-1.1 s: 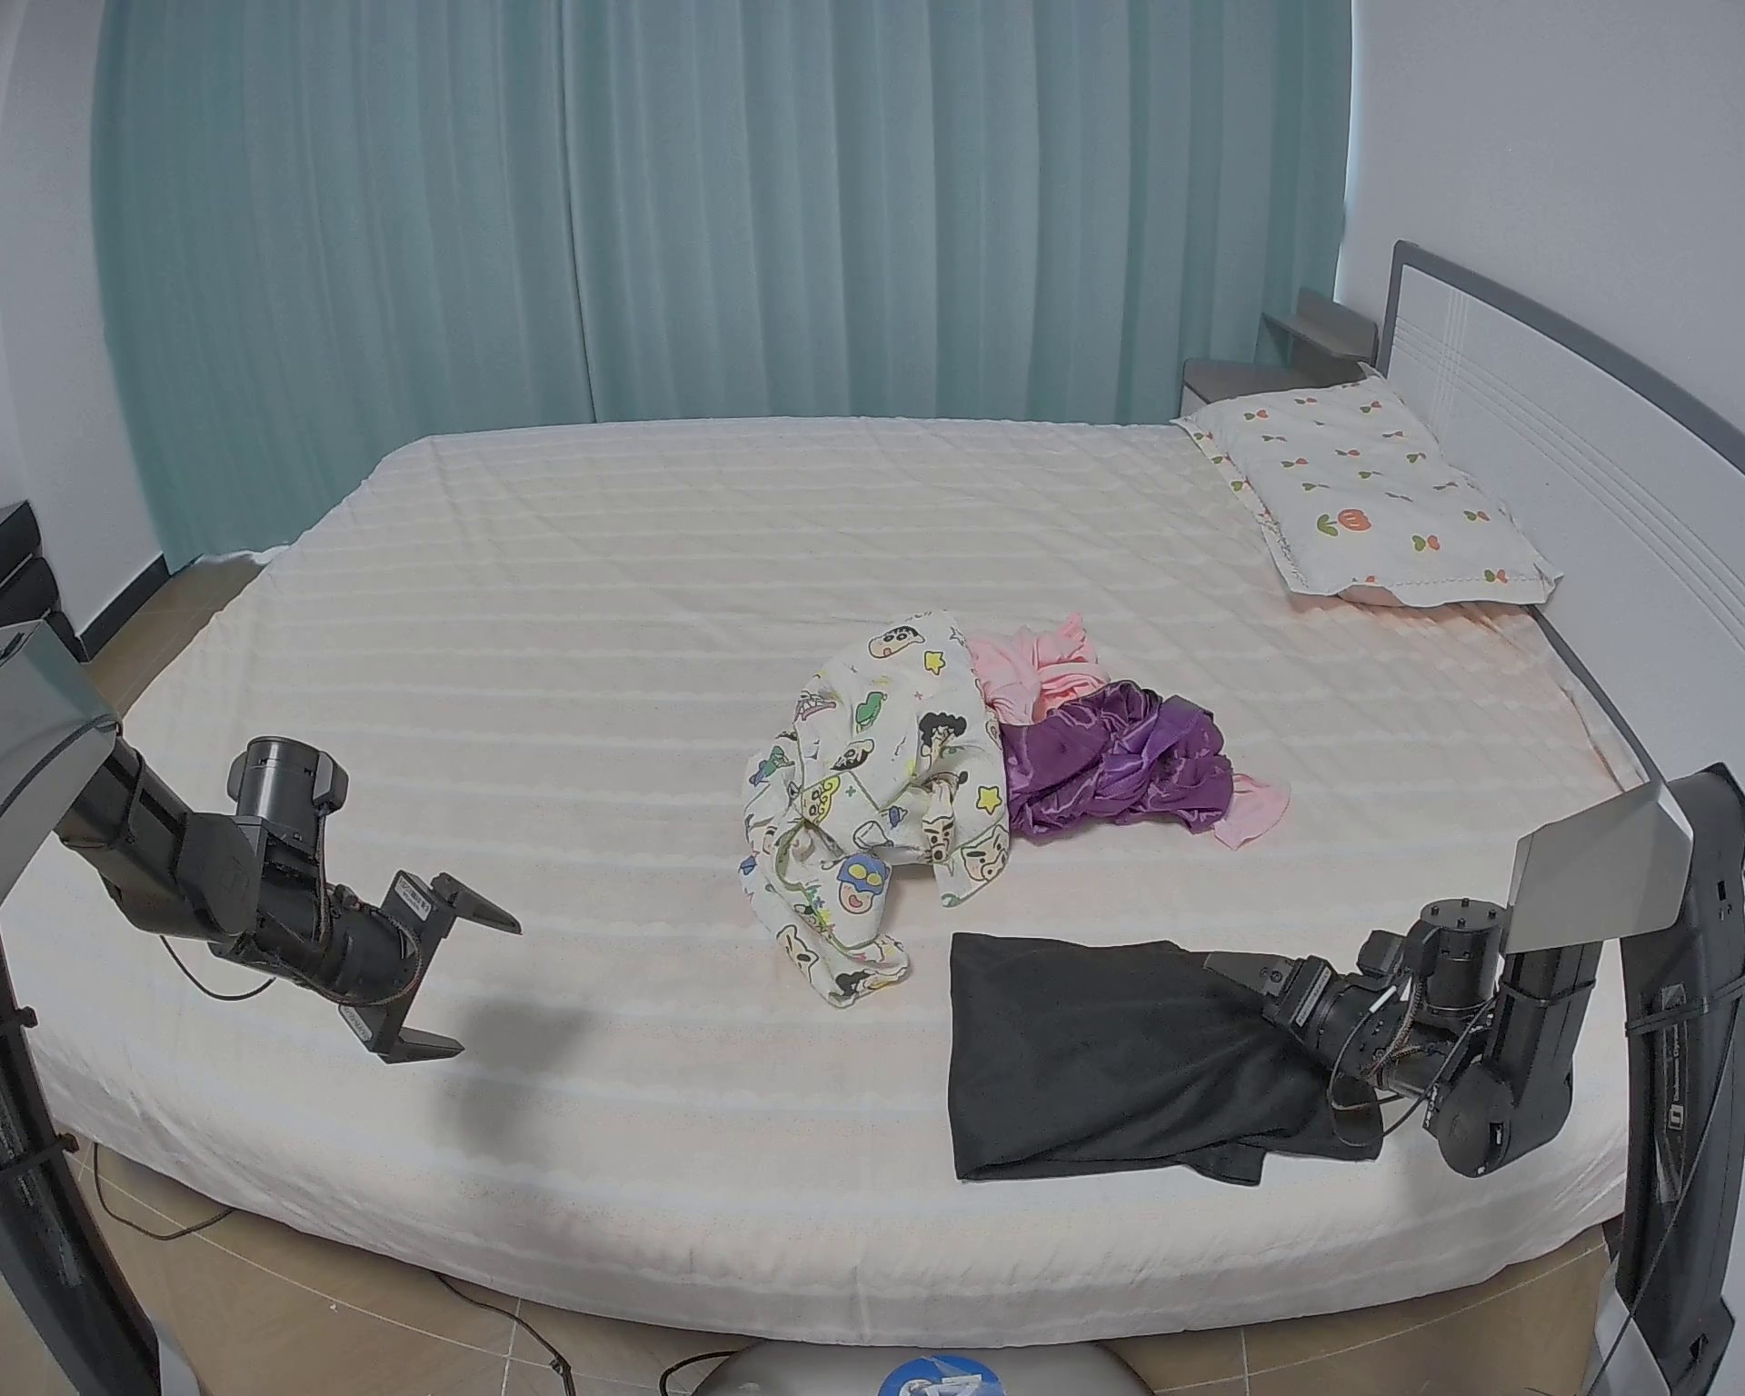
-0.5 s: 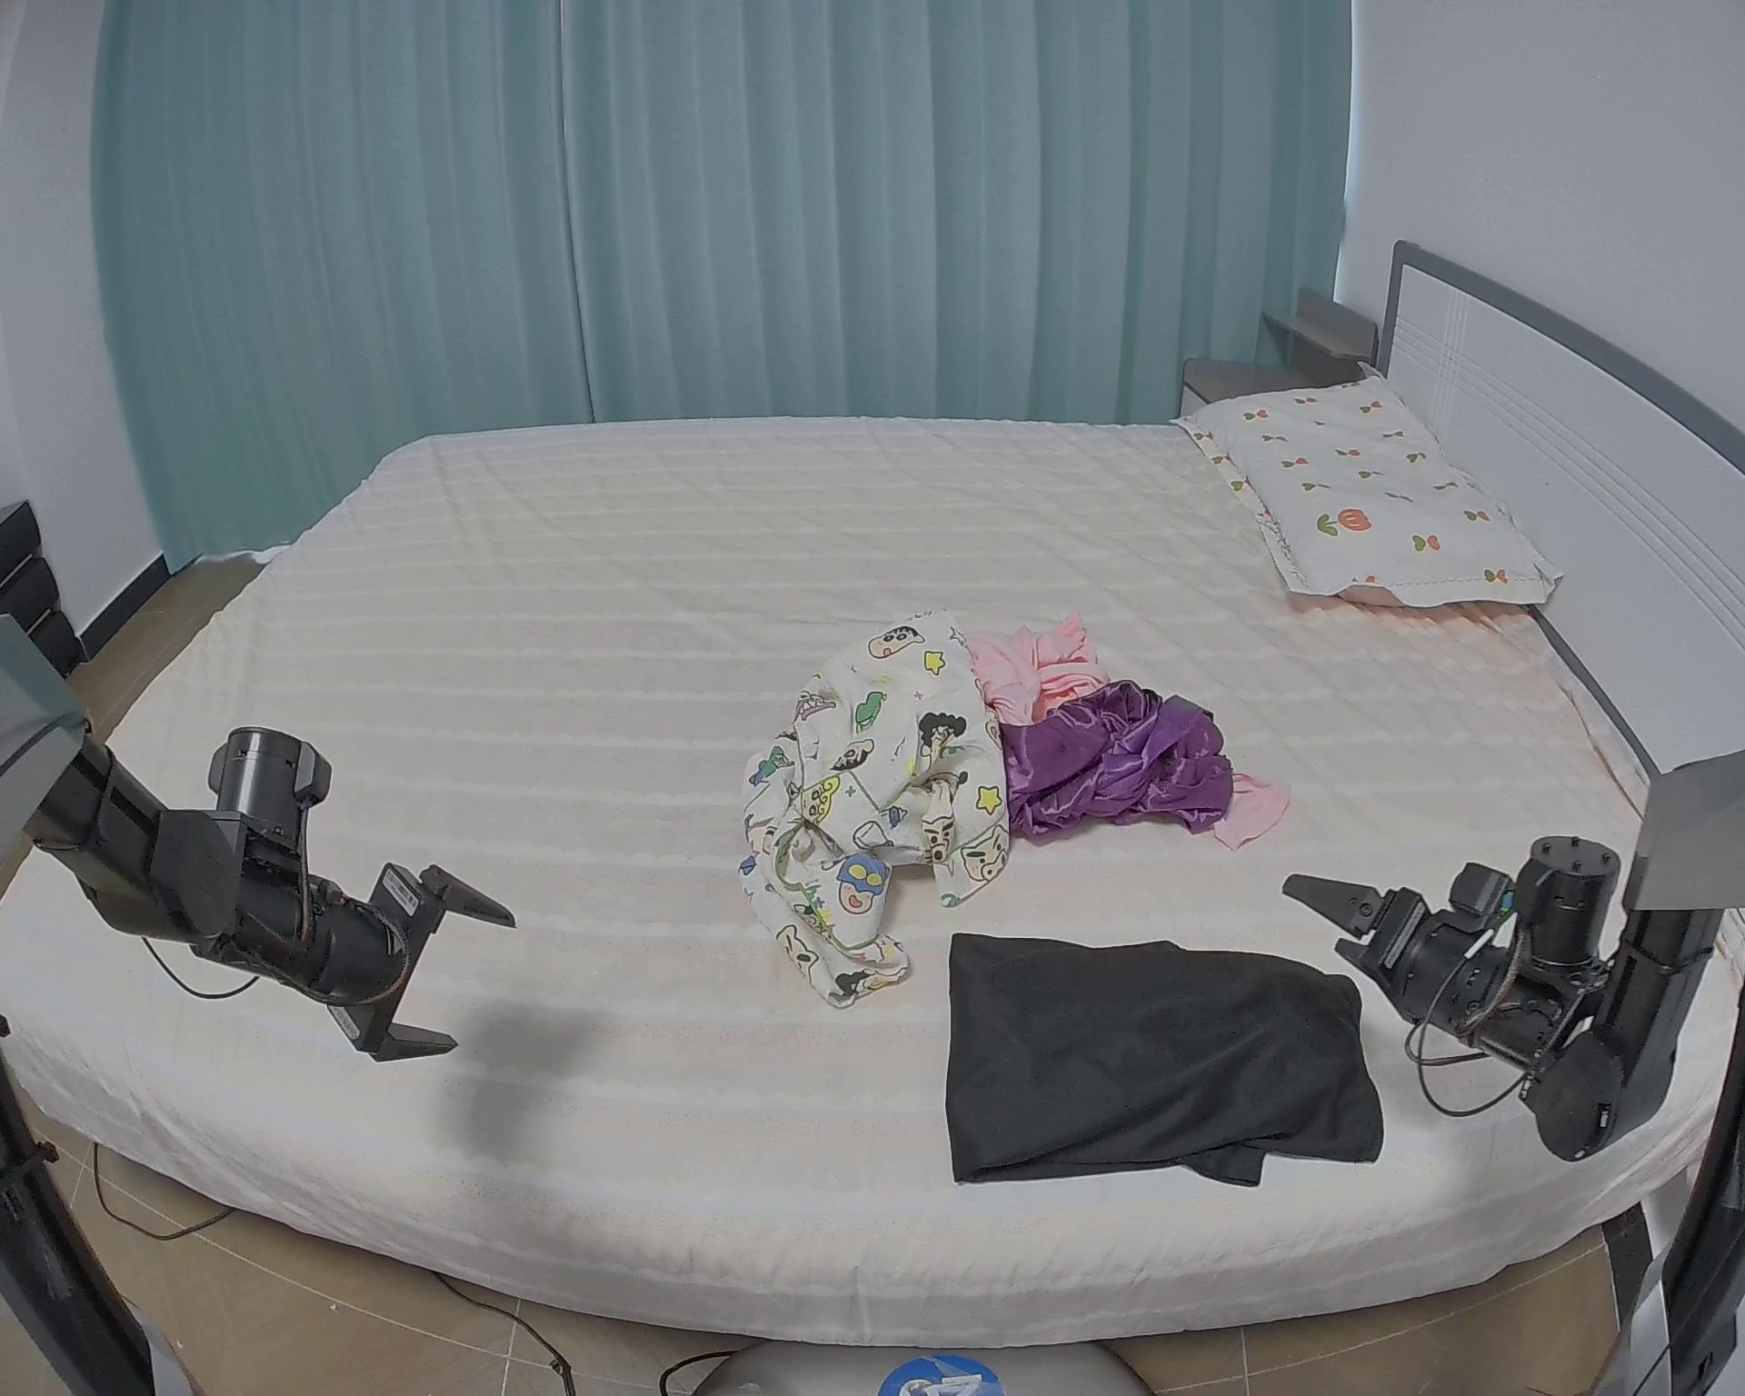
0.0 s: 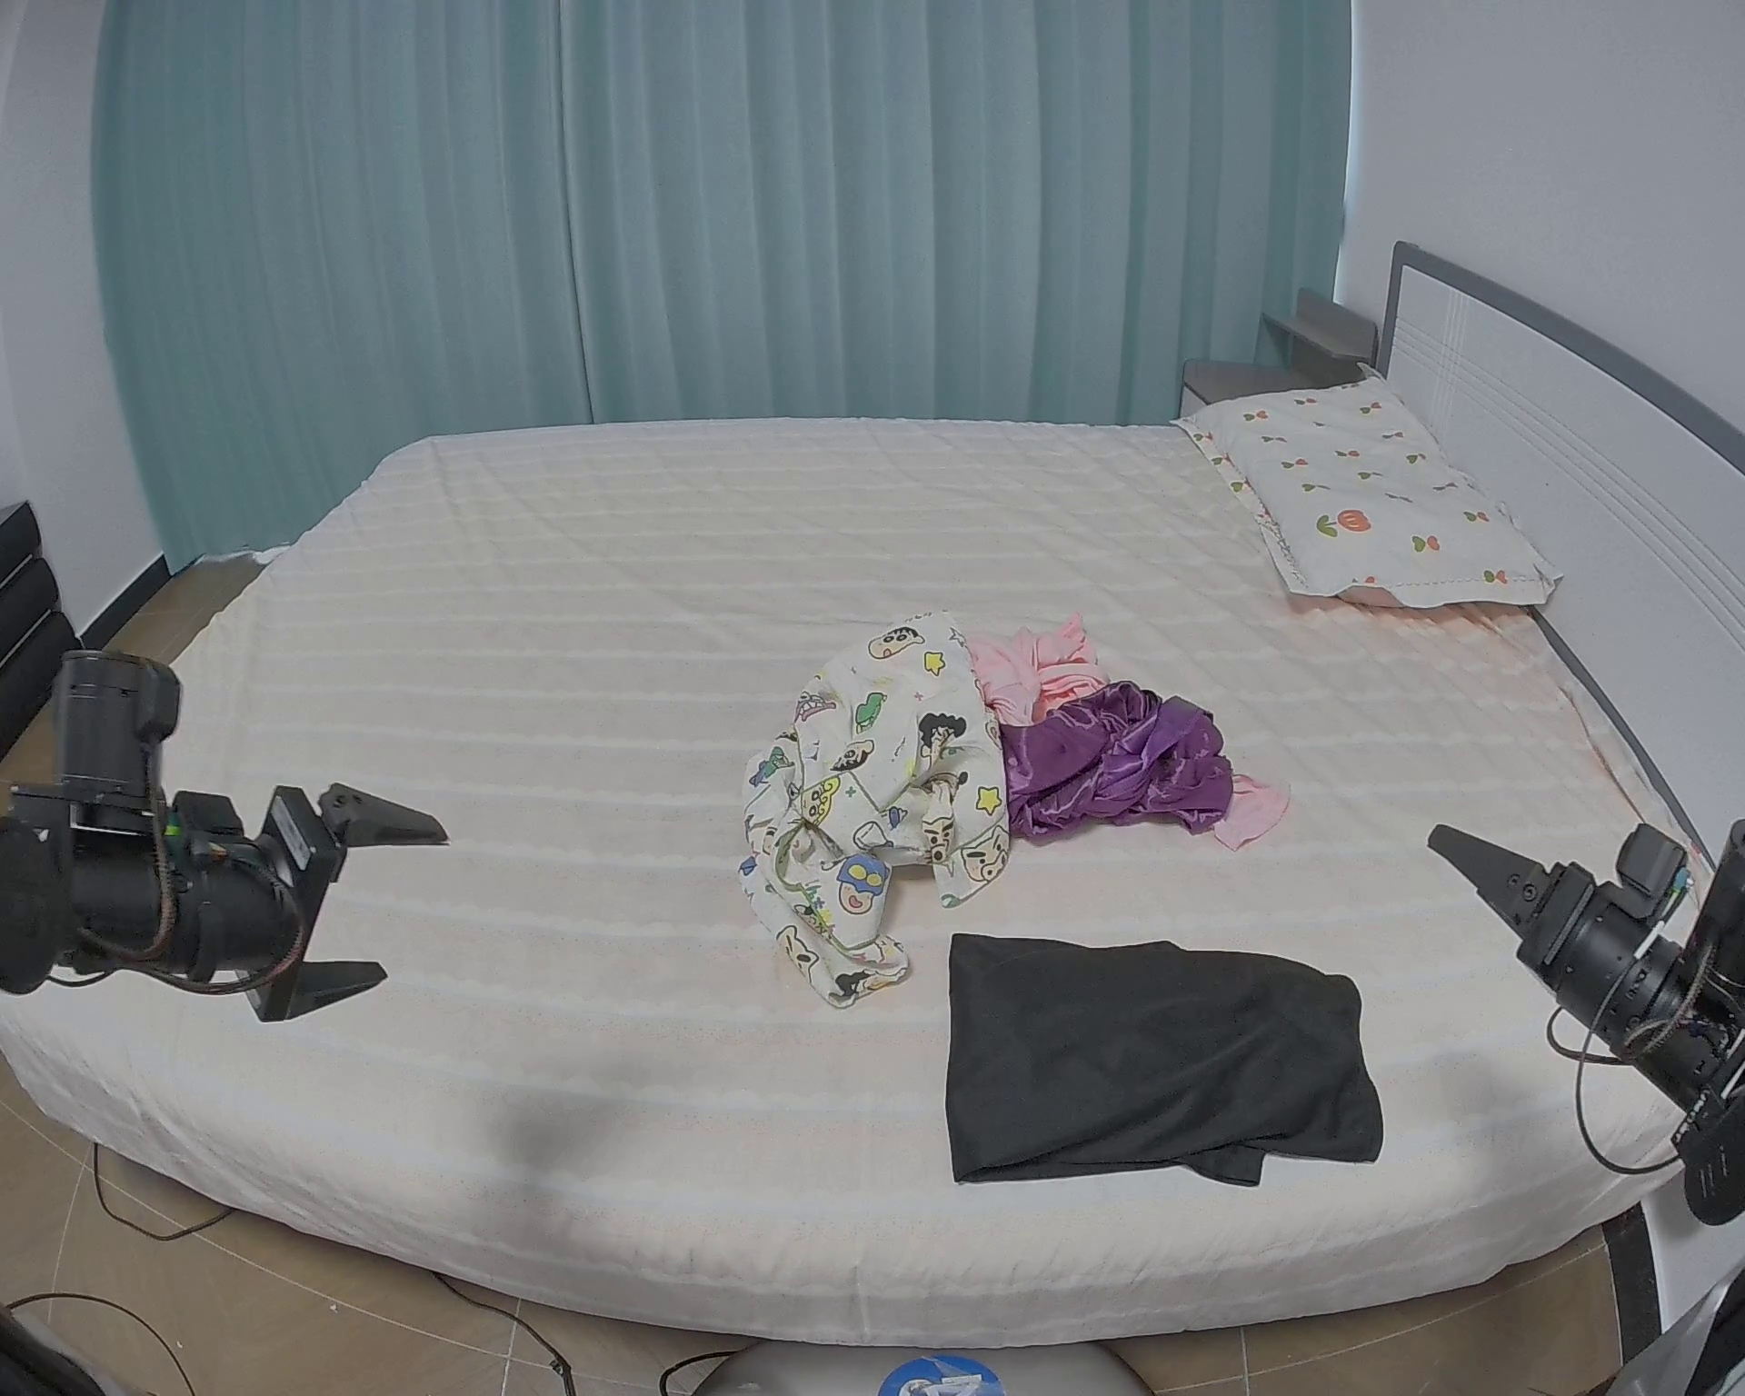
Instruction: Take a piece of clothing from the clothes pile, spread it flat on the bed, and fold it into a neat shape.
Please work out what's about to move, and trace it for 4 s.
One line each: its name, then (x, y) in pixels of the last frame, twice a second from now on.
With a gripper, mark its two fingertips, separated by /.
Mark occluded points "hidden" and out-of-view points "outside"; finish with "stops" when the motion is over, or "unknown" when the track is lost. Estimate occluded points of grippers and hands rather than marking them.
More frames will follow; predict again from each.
robot's left gripper: (370, 961)/(427, 824) (213, 961)/(244, 845) (75, 1053)/(132, 1079) outside/(62, 1117) outside/(80, 1165) (85, 1163)/(214, 1237) stops
robot's right gripper: (1457, 828)/(1501, 880) (1570, 940)/(1613, 965) (1632, 1165)/(1697, 1096) (1685, 1163)/outside (1655, 1179)/outside (1639, 1180)/(1731, 1117) stops

